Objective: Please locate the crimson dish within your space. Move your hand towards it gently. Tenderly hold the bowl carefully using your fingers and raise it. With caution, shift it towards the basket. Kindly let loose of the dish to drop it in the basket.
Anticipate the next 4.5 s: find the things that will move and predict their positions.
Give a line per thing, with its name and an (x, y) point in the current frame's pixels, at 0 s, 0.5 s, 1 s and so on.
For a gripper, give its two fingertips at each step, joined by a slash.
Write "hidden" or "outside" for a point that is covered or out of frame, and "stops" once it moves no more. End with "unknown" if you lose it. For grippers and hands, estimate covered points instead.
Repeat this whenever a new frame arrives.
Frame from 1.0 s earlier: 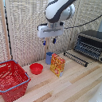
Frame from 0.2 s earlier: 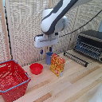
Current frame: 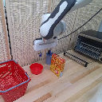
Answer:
red plastic bowl: (36, 69) (36, 69) (36, 69) (36, 69) (34, 70) (32, 62) (26, 50) (18, 51) (9, 55) (4, 57)
gripper: (49, 54)/(41, 55) (47, 61)/(39, 63) (45, 67)/(38, 69) (41, 69)/(36, 70) (39, 70)/(39, 70) (38, 62)/(38, 62) (33, 50)/(33, 50) (24, 41)/(24, 41) (14, 48)/(13, 48) (12, 60)/(12, 60)

